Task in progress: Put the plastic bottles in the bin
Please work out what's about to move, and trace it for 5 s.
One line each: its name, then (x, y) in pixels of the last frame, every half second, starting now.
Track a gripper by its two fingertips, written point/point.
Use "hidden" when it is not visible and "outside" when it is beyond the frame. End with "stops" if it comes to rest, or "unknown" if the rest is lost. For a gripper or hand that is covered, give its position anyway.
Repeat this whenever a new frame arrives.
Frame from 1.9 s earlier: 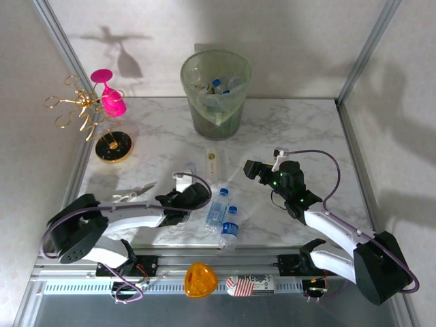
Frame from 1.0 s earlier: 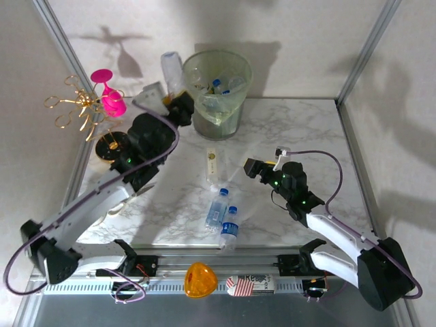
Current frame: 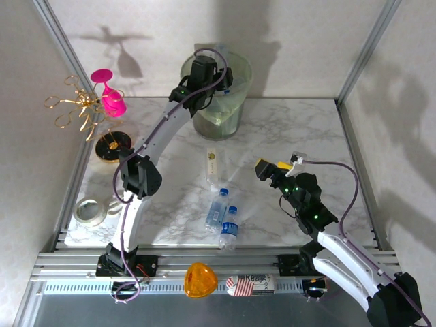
clear plastic bottle: (221, 67) (220, 78) (220, 88) stops
bottle with dark blue label: (230, 229) (230, 229) (230, 229) (230, 229) (230, 229) (231, 227) (230, 220) (239, 158) (236, 77) (235, 61) (223, 75)
robot's left gripper: (215, 75)/(229, 73) (214, 76)/(238, 73) (205, 86)/(231, 86) (182, 151)/(202, 146) (174, 168)/(192, 160) (176, 169)/(193, 160) (173, 168)/(190, 159) (169, 172)/(186, 163) (161, 175)/(177, 165) (157, 177)/(173, 167) (156, 178)/(172, 168)
robot's right gripper: (260, 159)/(278, 163) (257, 162)/(275, 166) (240, 179)/(259, 181) (222, 220)/(242, 217) (220, 234)/(242, 230) (227, 233)/(242, 230) (227, 225)/(239, 223) (233, 161)/(244, 162) (229, 83)/(241, 81) (229, 56)/(241, 54) (219, 64)/(237, 60)

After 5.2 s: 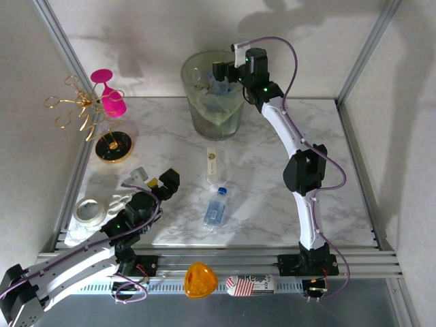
bottle with light blue label: (216, 209) (216, 209) (216, 209) (216, 209) (217, 210) (218, 210) (212, 179) (205, 140) (202, 101) (219, 60) (222, 63)
robot's left gripper: (156, 178)/(172, 168) (162, 179)/(178, 170) (181, 182)/(200, 177) (206, 202)/(229, 205) (208, 217)/(232, 221) (210, 218)/(225, 221) (214, 212)/(228, 214) (207, 172)/(220, 170) (198, 106)/(212, 103) (215, 72)/(229, 72) (218, 72)/(232, 69)
robot's right gripper: (216, 64)/(239, 59) (229, 69)/(254, 64) (244, 130)/(266, 128) (249, 161)/(268, 164) (249, 158)/(267, 161) (251, 161)/(269, 164) (251, 162)/(270, 166) (252, 162)/(270, 165) (254, 161)/(271, 166) (258, 159)/(275, 163) (259, 160)/(276, 164)

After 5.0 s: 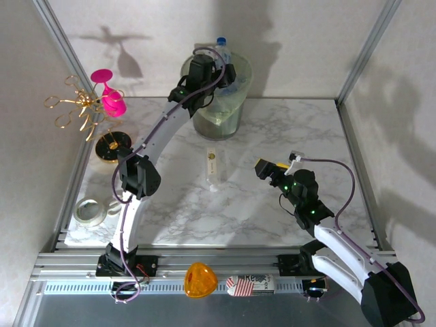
bottle with light blue label: (222, 63) (221, 77) stops
square bottle with cream label: (214, 169) (214, 169) (214, 169) (214, 169) (214, 169) (214, 169) (214, 169) (213, 168) (191, 157) (167, 115) (188, 70)
robot's left gripper: (218, 73)/(232, 69) (214, 77)/(235, 72) (191, 81)/(216, 77) (176, 154)/(199, 152) (184, 173)/(207, 169) (207, 167)/(230, 164) (208, 173)/(225, 171) (207, 174)/(220, 172) (188, 167)/(201, 163) (163, 133)/(176, 129) (187, 78)/(203, 77)
robot's right gripper: (259, 160)/(276, 164) (259, 161)/(277, 166) (256, 166)/(274, 170) (246, 172)/(265, 175) (232, 175)/(249, 174) (239, 174)/(257, 172) (244, 177)/(263, 175) (244, 177)/(263, 175) (242, 173)/(261, 172) (238, 170)/(256, 169) (239, 167)/(257, 166)

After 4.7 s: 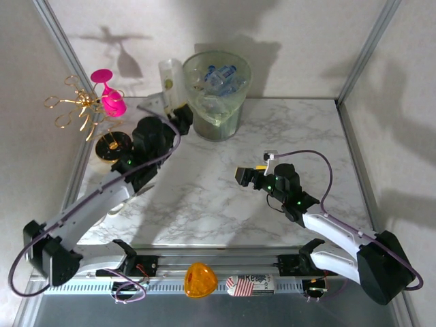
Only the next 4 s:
square bottle with cream label: (174, 88) (197, 58) (202, 58) (206, 69) stops
robot's left gripper: (171, 107)/(185, 104) (193, 69)/(208, 69) (195, 70)/(209, 71) (188, 67)/(213, 67) (169, 70)/(196, 67) (129, 145)/(156, 139) (117, 168)/(141, 157) (121, 164)/(145, 156) (112, 165)/(135, 156)
robot's right gripper: (237, 169)/(256, 168) (241, 166)/(258, 165) (243, 167)/(261, 166) (244, 167)/(262, 166) (249, 165)/(269, 166) (276, 161)/(300, 162) (285, 156)/(309, 157) (294, 156)/(317, 160) (294, 155)/(318, 159)

